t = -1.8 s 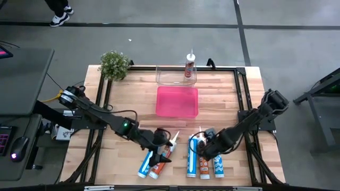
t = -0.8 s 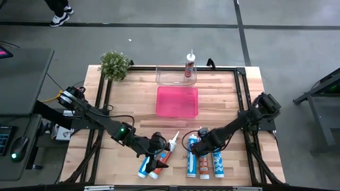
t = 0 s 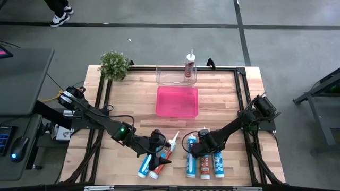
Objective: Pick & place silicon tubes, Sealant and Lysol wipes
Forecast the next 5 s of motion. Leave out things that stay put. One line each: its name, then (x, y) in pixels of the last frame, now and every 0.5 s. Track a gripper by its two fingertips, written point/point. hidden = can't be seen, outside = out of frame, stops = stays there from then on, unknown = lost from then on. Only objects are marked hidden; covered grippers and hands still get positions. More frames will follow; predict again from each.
orange sealant tube with nozzle: (205, 156) (205, 156) (206, 156) (206, 156) (206, 149) (204, 139) (197, 116) (189, 90) (184, 72) stops
robot's left gripper: (171, 147)/(171, 163) (171, 147)/(172, 162) (171, 146)/(171, 162) (170, 146)/(171, 162) (170, 146)/(171, 162) (170, 146)/(171, 162) (173, 142)/(174, 158) (177, 129)/(180, 144) (181, 117)/(186, 130) (182, 107)/(188, 117) (182, 106)/(189, 116)
robot's right gripper: (198, 151)/(208, 149) (199, 150)/(209, 149) (200, 150)/(207, 149) (200, 150)/(207, 148) (200, 147)/(206, 146) (198, 133)/(204, 131) (188, 107)/(194, 102) (180, 82)/(186, 77) (176, 69)/(181, 63) stops

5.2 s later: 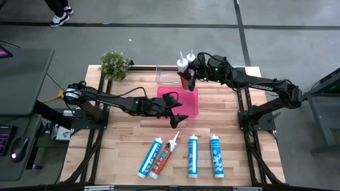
orange sealant tube with nozzle: (184, 73) (186, 76) (189, 77) (188, 81) (188, 81) (187, 81) (187, 81) (187, 82) stops
robot's left gripper: (182, 105)/(189, 116) (182, 106)/(189, 117) (180, 98)/(188, 108) (179, 94)/(187, 105) (181, 88)/(189, 99) (186, 81)/(193, 92) (188, 78)/(194, 89) (189, 78)/(194, 88) (191, 81)/(193, 86) stops
robot's right gripper: (178, 72)/(180, 66) (180, 75)/(181, 69) (183, 77)/(184, 70) (183, 82)/(183, 74) (182, 81)/(183, 73) (183, 81)/(182, 74) (183, 81)/(182, 73) (183, 81)/(182, 74) (183, 81)/(182, 74) (182, 84)/(181, 77) (181, 84)/(180, 77)

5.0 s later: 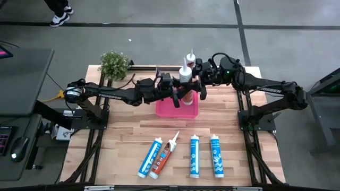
orange sealant tube with nozzle: (186, 84) (186, 85) (187, 86) (184, 77) (180, 67) (175, 59) (174, 57) (175, 58) (177, 58) (178, 59) (179, 59)
robot's left gripper: (190, 80)/(193, 86) (192, 84)/(193, 89) (192, 84)/(194, 90) (191, 83)/(193, 88) (185, 69)/(188, 74) (178, 57)/(179, 62) (178, 57)/(178, 61) (179, 59)/(179, 63) (180, 59)/(181, 63) (182, 60)/(183, 64) (183, 59)/(184, 62)
robot's right gripper: (181, 84)/(180, 77) (180, 87)/(179, 81) (182, 86)/(181, 79) (192, 76)/(192, 63) (213, 70)/(218, 59) (213, 68)/(220, 59) (215, 66)/(224, 58) (215, 65)/(225, 57) stops

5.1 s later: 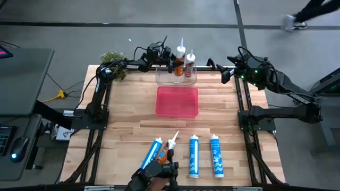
orange sealant tube with nozzle: (180, 59) (180, 58) (179, 59) (179, 61) (179, 62) (179, 63) (180, 64) (181, 65) stops

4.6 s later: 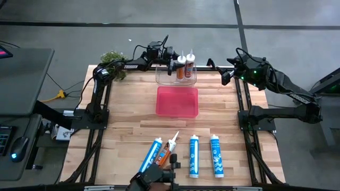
robot's left gripper: (185, 59)/(185, 65) (185, 57)/(185, 64) (185, 55)/(185, 62) (184, 50)/(185, 58) (182, 43)/(183, 51) (170, 31)/(171, 40) (156, 56)/(157, 64) (160, 87)/(162, 95) (168, 121)/(171, 129) (170, 135)/(175, 142) (167, 140)/(173, 146)
robot's right gripper: (216, 67)/(226, 60) (216, 68)/(226, 61) (216, 68)/(226, 61) (216, 69)/(225, 62) (215, 70)/(224, 63) (213, 74)/(221, 66) (212, 78)/(219, 68) (212, 81)/(217, 70) (212, 85)/(216, 73) stops

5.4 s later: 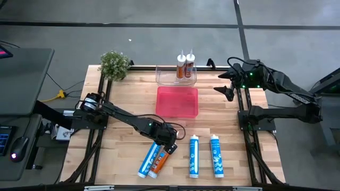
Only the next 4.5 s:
orange sealant tube with nozzle: (164, 158) (164, 158) (162, 157) (166, 160) (170, 163) (173, 166) stops
blue silicone tube: (150, 158) (150, 158) (149, 157) (142, 150) (136, 143) (130, 136) (124, 129) (119, 122) (115, 117) (115, 117)
blue silicone tube: (194, 156) (194, 156) (194, 156) (195, 156) (196, 156) (197, 157) (202, 157) (206, 157) (210, 157) (210, 157)
robot's left gripper: (165, 141)/(171, 147) (170, 142)/(176, 148) (170, 142)/(178, 151) (169, 138)/(176, 146) (169, 139)/(175, 147) (170, 146)/(177, 155) (171, 146)/(177, 154) (169, 147)/(175, 156) (171, 153)/(175, 163) (171, 156)/(175, 166)
robot's right gripper: (214, 88)/(218, 77) (214, 89)/(218, 78) (214, 89)/(218, 78) (214, 88)/(218, 78) (214, 89)/(218, 78) (216, 100)/(217, 89) (208, 125)/(206, 112) (202, 146)/(203, 133) (194, 158)/(199, 149) (191, 162)/(192, 161)

